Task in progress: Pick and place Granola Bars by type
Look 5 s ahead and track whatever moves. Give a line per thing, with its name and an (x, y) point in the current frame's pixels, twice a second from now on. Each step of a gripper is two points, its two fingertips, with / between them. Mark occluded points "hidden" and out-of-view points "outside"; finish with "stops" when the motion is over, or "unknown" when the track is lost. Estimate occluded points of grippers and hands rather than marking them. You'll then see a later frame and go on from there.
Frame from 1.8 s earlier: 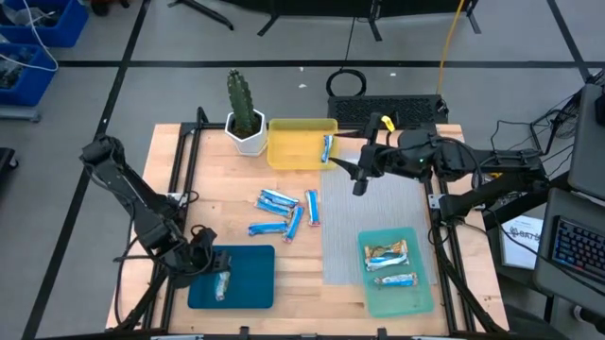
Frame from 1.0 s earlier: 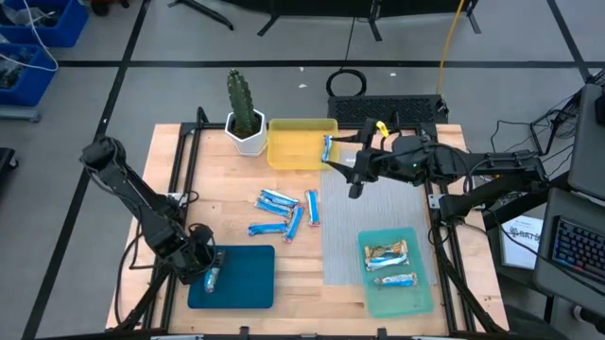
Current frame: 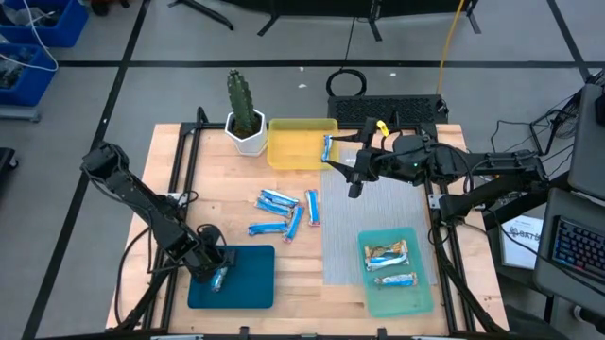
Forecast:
robot's left gripper: (225, 264)/(230, 264) (226, 266)/(239, 265) (229, 270)/(243, 268) (227, 259)/(239, 256) (239, 208)/(244, 207) (230, 145)/(229, 157) (236, 126)/(246, 146) (262, 129)/(269, 153) (274, 143)/(275, 164) (281, 159)/(278, 179) (276, 171)/(271, 192)

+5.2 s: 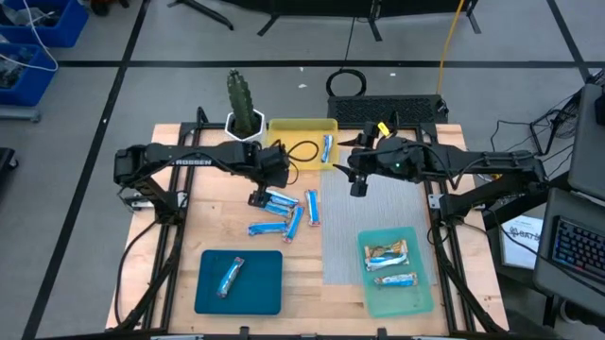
blue granola bar: (280, 197) (280, 197) (280, 199) (280, 199) (279, 199) (279, 199) (279, 198) (280, 196) (283, 187) (284, 170) (275, 159)
robot's left gripper: (278, 174)/(273, 194) (275, 181)/(270, 199) (277, 183)/(273, 201) (279, 187)/(276, 203) (280, 192)/(277, 204) (279, 196)/(277, 206) (278, 197)/(277, 202) (278, 198)/(278, 199) (284, 188)/(284, 190) (285, 170)/(285, 171) (277, 160)/(277, 162)
robot's right gripper: (334, 163)/(338, 144) (333, 165)/(338, 146) (333, 166)/(337, 147) (333, 166)/(337, 147) (332, 165)/(336, 146) (332, 165)/(336, 146) (332, 165)/(336, 146) (332, 165)/(336, 146) (333, 156)/(339, 137) (362, 152)/(370, 135) (371, 174)/(374, 158)

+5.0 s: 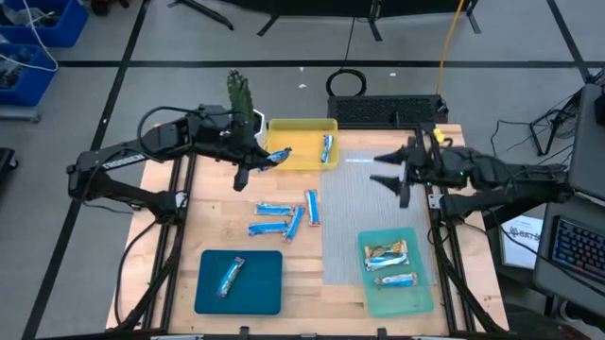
blue granola bar: (275, 159) (267, 154) (266, 148) (270, 140) (275, 131) (281, 118) (286, 108) (289, 112) (301, 123) (309, 129) (311, 134)
robot's left gripper: (277, 160)/(277, 162) (267, 156)/(267, 157) (266, 143)/(266, 144) (265, 142)/(265, 143) (276, 131)/(276, 132) (286, 114)/(287, 115) (289, 111)/(290, 111) (293, 114)/(293, 114) (311, 116)/(312, 116) (308, 129)/(309, 129) (305, 132)/(306, 132)
robot's right gripper: (371, 174)/(374, 158) (374, 182)/(378, 168) (371, 188)/(377, 175) (375, 188)/(379, 177) (381, 178)/(387, 168) stops

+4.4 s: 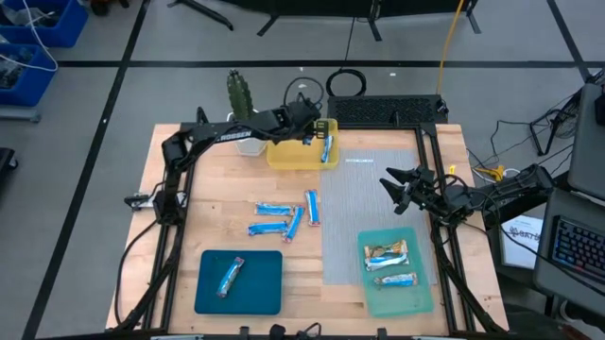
blue granola bar: (308, 128) (310, 133) (313, 138) (315, 143) stops
robot's left gripper: (310, 127)/(311, 127) (304, 132)/(305, 132) (311, 143)/(312, 143) (317, 144)/(317, 144) (318, 142)/(322, 142) (319, 144)/(324, 143) (320, 146)/(335, 146) (321, 131)/(337, 135) (318, 134)/(328, 148) (276, 156)/(281, 177) (252, 189)/(252, 213)

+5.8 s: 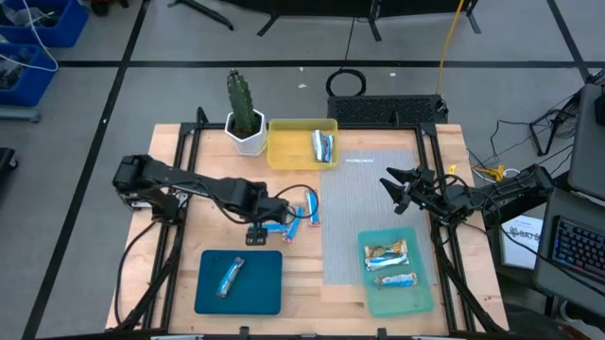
blue granola bar: (268, 228) (268, 228) (268, 228) (268, 228) (268, 228) (268, 228) (271, 210) (274, 193) (286, 171) (298, 149) (310, 127)
robot's left gripper: (263, 206)/(263, 229) (272, 213)/(271, 234) (272, 217)/(271, 238) (271, 218)/(272, 239) (274, 219)/(274, 239) (274, 226)/(274, 235) (280, 217)/(280, 218) (283, 190)/(283, 191) (289, 148)/(289, 149) (304, 110)/(304, 110) (313, 116)/(314, 116)

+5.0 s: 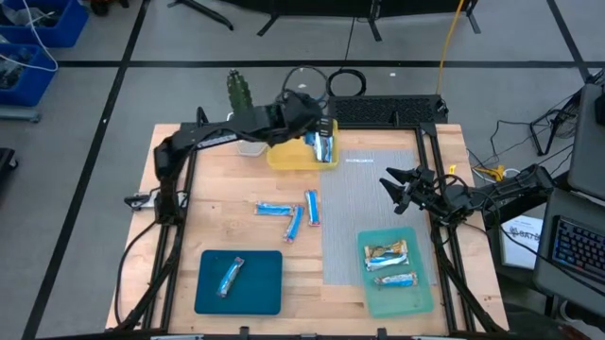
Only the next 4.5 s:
blue granola bar: (310, 127) (310, 136) (309, 141) (309, 144) (307, 146) stops
robot's left gripper: (313, 116)/(314, 116) (315, 131)/(315, 131) (310, 133)/(311, 133) (310, 139)/(311, 139) (309, 137)/(319, 138) (309, 139)/(328, 141) (315, 127)/(336, 136) (299, 141)/(319, 155) (289, 175)/(309, 191) (282, 200)/(301, 215)

